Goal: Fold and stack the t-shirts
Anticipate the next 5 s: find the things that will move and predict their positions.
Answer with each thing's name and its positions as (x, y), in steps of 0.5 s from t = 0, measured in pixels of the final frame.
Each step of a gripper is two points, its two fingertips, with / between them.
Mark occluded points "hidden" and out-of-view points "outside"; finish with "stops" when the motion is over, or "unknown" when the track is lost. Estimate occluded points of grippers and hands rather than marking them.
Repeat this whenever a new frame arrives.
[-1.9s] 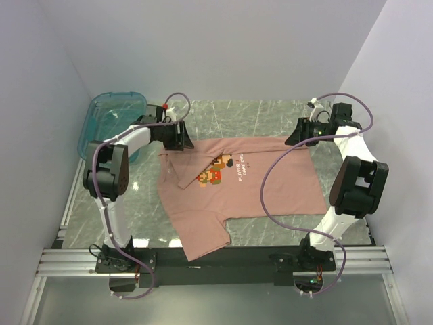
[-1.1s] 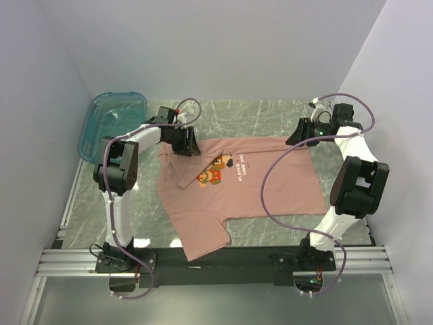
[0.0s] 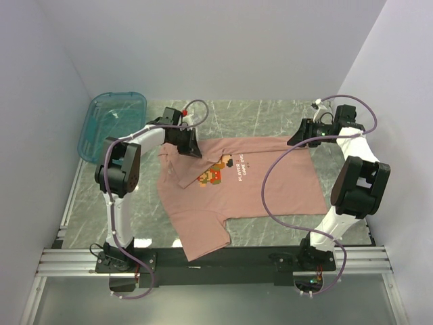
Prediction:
robot's left gripper: (202, 157)/(202, 157) (208, 162)/(208, 162) (214, 166)/(214, 166) (221, 175)/(222, 175) (213, 162)/(222, 164) (160, 158)/(179, 161) stops
robot's right gripper: (288, 143)/(295, 143) (288, 143)/(295, 143) (288, 143)/(295, 143) (288, 143)/(295, 143) (288, 143)/(296, 143) (302, 132)/(310, 133) (305, 138)/(312, 139) (304, 139)/(308, 141) (305, 144)/(305, 144) (308, 148)/(308, 148) (308, 152)/(308, 152)

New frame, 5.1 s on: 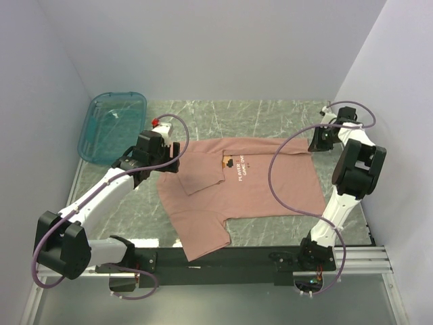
robot's left gripper: (161, 160)/(179, 163) (189, 154)/(205, 158) (210, 156)/(222, 159) (216, 154)/(224, 157) (220, 156)/(220, 156) (222, 157)/(222, 157) (220, 159)/(220, 159) (218, 159)/(218, 159) (215, 154)/(221, 156) (189, 152)/(203, 154) (164, 143)/(173, 139)
robot's right gripper: (309, 150)/(309, 150) (314, 148)/(317, 148) (308, 131)/(311, 132) (306, 135)/(309, 136) (305, 136)/(309, 138) (303, 136)/(306, 138) (305, 136)/(305, 136) (307, 131)/(307, 131) (308, 126)/(308, 126) stops

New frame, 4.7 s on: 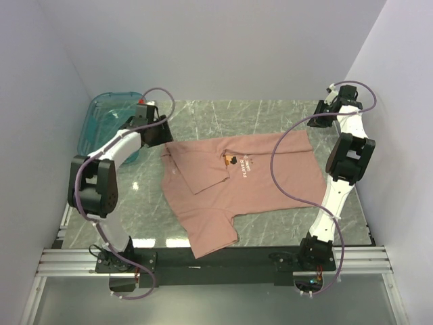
pink printed t-shirt: (239, 180) (239, 180) (239, 180) (236, 178) (235, 177) (235, 177) (235, 177) (235, 175) (235, 171) stops
robot's left gripper: (162, 143)/(174, 140) (165, 142)/(174, 139) (169, 145)/(171, 143) (167, 136)/(167, 136) (167, 138)/(167, 138) (168, 136)/(168, 136) (168, 136)/(168, 136) (168, 132)/(168, 132) (169, 127)/(169, 127) (168, 119)/(178, 114) (143, 106)/(162, 100)
robot's right gripper: (308, 125)/(309, 125) (308, 125)/(309, 125) (306, 128)/(308, 128) (307, 128)/(308, 128) (305, 131)/(307, 132) (304, 133)/(306, 134) (304, 134)/(304, 134) (305, 133)/(305, 133) (308, 130)/(308, 130) (307, 124)/(316, 127) (293, 128)/(305, 129)

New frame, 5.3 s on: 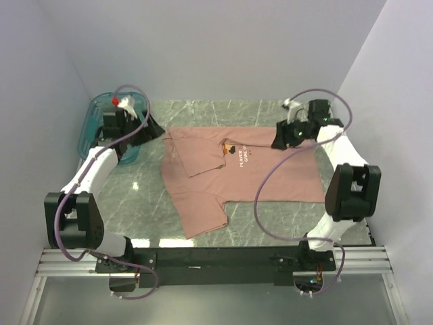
robot's left gripper: (148, 138)/(164, 131) (170, 181)/(184, 177) (178, 222)/(190, 215) (182, 233)/(192, 229) (186, 237)/(191, 235) (188, 235)/(188, 235) (196, 223)/(196, 223) (201, 218)/(201, 218) (204, 213)/(204, 213) stops
robot's right gripper: (271, 147)/(281, 142) (256, 179)/(261, 168) (257, 178)/(263, 166) (258, 178)/(263, 167) (258, 179)/(263, 168) (259, 180)/(264, 169) (306, 186)/(314, 176) (315, 209)/(319, 198) (317, 199)/(321, 190) (319, 203)/(324, 194) (321, 204)/(325, 196)

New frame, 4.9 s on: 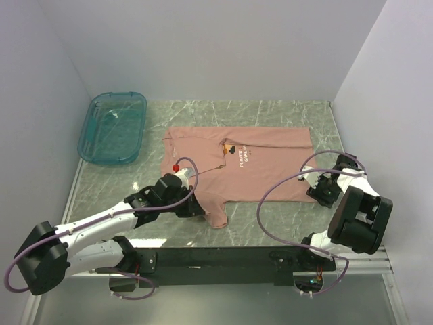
pink printed t-shirt: (239, 166) (239, 166) (239, 165) (239, 162) (239, 158) (239, 155) stops
robot's left gripper: (204, 212)/(204, 212) (203, 212)/(203, 212) (202, 208)/(202, 208) (193, 183)/(193, 183) (183, 152)/(183, 152) (182, 142)/(182, 142) (183, 137)/(183, 137) (182, 132)/(182, 132) (184, 128)/(184, 128) (186, 126)/(186, 126) (186, 125)/(186, 125)
robot's right gripper: (321, 204)/(325, 195) (323, 199)/(323, 199) (323, 192)/(323, 192) (318, 189)/(318, 189) (315, 177)/(315, 177) (314, 163)/(314, 163) stops

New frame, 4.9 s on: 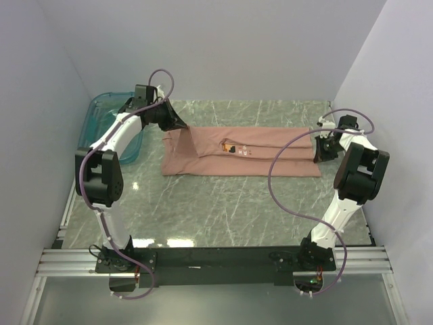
robot's left gripper: (186, 126)/(186, 126) (187, 124)/(187, 124) (189, 122)/(189, 122) (190, 121)/(190, 121) (192, 121)/(192, 121) (184, 121)/(193, 114) (147, 124)/(157, 116) (158, 173)/(167, 166) (162, 172)/(168, 168) (162, 167)/(166, 165) (163, 169)/(163, 169)
robot's right gripper: (315, 161)/(315, 161) (314, 157)/(320, 157) (309, 151)/(315, 150) (306, 154)/(312, 153) (306, 154)/(312, 154) (305, 156)/(311, 155) (260, 161)/(263, 156) (214, 163)/(216, 157) (231, 174)/(233, 169) (243, 178)/(245, 174) (253, 170)/(255, 167)

